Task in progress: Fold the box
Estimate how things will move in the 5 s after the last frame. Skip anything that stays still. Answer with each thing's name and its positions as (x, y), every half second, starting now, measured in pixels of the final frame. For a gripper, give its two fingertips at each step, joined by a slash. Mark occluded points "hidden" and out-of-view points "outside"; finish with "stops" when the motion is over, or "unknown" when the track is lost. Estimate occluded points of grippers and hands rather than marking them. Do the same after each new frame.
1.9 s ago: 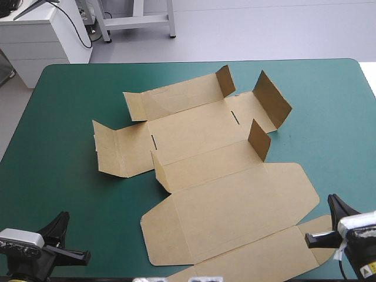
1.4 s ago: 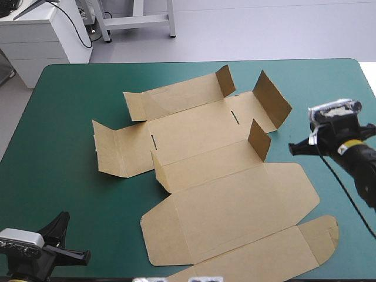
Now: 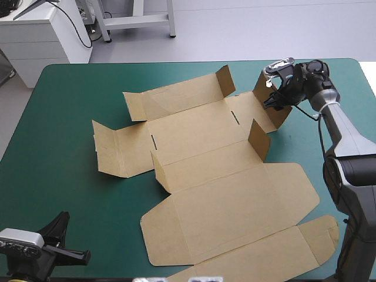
brown cardboard box: (216, 179) (224, 176) (232, 172) (235, 173) (224, 190) (199, 188) (181, 179) (175, 175) (177, 181) stops
left gripper: (62, 212)/(68, 213) (62, 212)/(68, 213) (62, 212)/(68, 213) (62, 212)/(68, 213) (62, 212)/(68, 213) (62, 212)/(68, 213) (62, 212)/(68, 213) (62, 212)/(68, 213) (62, 212)/(68, 213) (61, 191)/(66, 192) (60, 163)/(65, 165)
right gripper: (271, 99)/(276, 90) (265, 90)/(269, 83) (259, 81)/(262, 76) (248, 76)/(250, 73) (220, 88)/(222, 84) (175, 96)/(177, 92) (155, 96)/(157, 92) (149, 99)/(149, 95) (153, 107)/(155, 103) (181, 120)/(183, 115) (214, 133)/(217, 129)

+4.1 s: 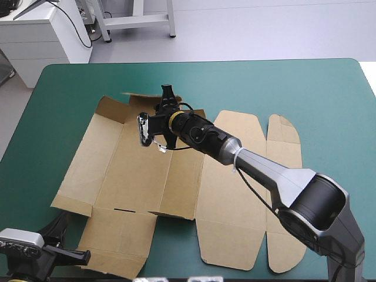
brown cardboard box: (178, 183) (178, 183) (179, 182) (179, 182) (179, 182) (179, 182) (179, 182) (180, 181) (184, 178) (188, 174) (191, 176)
left gripper: (62, 212)/(68, 213) (61, 185)/(66, 186) (60, 157)/(65, 159) (59, 138)/(63, 140) (57, 146)/(59, 150) (61, 145)/(61, 151) (67, 149)/(69, 155) (81, 156)/(88, 157) (92, 150)/(97, 152) (103, 145)/(107, 146) (121, 138)/(123, 140)
right gripper: (154, 109)/(156, 105) (188, 123)/(190, 118) (221, 136)/(224, 132) (260, 155)/(263, 151) (315, 191)/(319, 189) (322, 207)/(327, 205) (325, 219)/(330, 217) (326, 219)/(330, 217) (326, 220)/(331, 218) stops

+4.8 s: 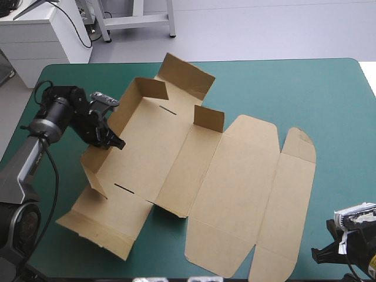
brown cardboard box: (190, 173) (193, 180) (195, 187) (198, 193) (198, 195) stops
left gripper: (109, 142)/(112, 143) (134, 134)/(135, 136) (159, 126)/(159, 128) (177, 122)/(177, 125) (175, 132)/(175, 135) stops
right gripper: (327, 221)/(332, 220) (327, 222)/(331, 220) (326, 223)/(331, 221) (329, 219)/(333, 218) (329, 179)/(333, 177) (308, 119)/(311, 116) (289, 103)/(291, 99) (278, 120)/(278, 116) (276, 146)/(277, 142) (275, 171)/(276, 165) (274, 169)/(275, 164)

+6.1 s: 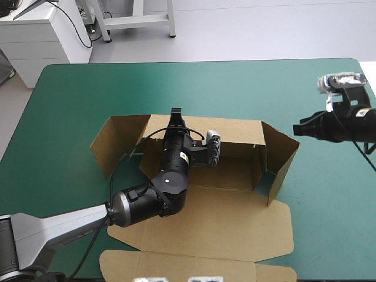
brown cardboard box: (196, 194) (196, 194) (196, 194) (195, 194) (194, 194) (194, 194) (194, 194) (193, 194) (193, 194) (204, 194) (206, 193)
right gripper: (300, 124)/(301, 120) (298, 115)/(298, 110) (273, 130)/(273, 126) (270, 159)/(270, 154) (268, 173)/(269, 168) (256, 180)/(258, 176) (253, 176)/(254, 172) (247, 176)/(249, 172) (247, 179)/(250, 175) (243, 164)/(247, 161) (244, 157)/(247, 154)

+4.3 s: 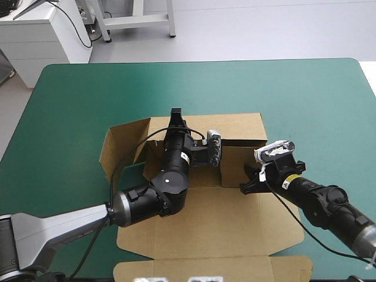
right gripper: (244, 168)/(247, 164) (243, 158)/(246, 155) (245, 156)/(249, 153) (248, 155)/(251, 152) (239, 176)/(242, 172) (250, 180)/(254, 177) (280, 185)/(284, 182) (284, 151)/(288, 147) (288, 101)/(290, 98) (268, 137)/(268, 133) (266, 147)/(266, 142)

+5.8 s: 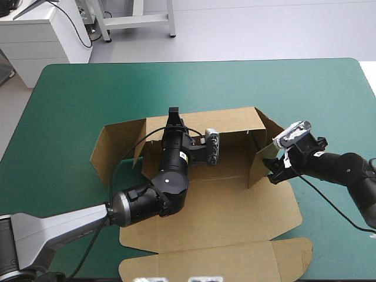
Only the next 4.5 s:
brown cardboard box: (202, 192) (202, 192) (201, 193) (201, 193) (201, 193) (201, 193) (203, 192) (209, 192) (212, 189) (213, 189)
right gripper: (263, 162)/(265, 158) (261, 160)/(262, 156) (251, 163)/(253, 159) (250, 165)/(252, 161) (248, 162)/(250, 158) (245, 161)/(248, 157) (244, 159)/(246, 156) (243, 155)/(246, 152) (239, 152)/(242, 148) (243, 149)/(245, 146)

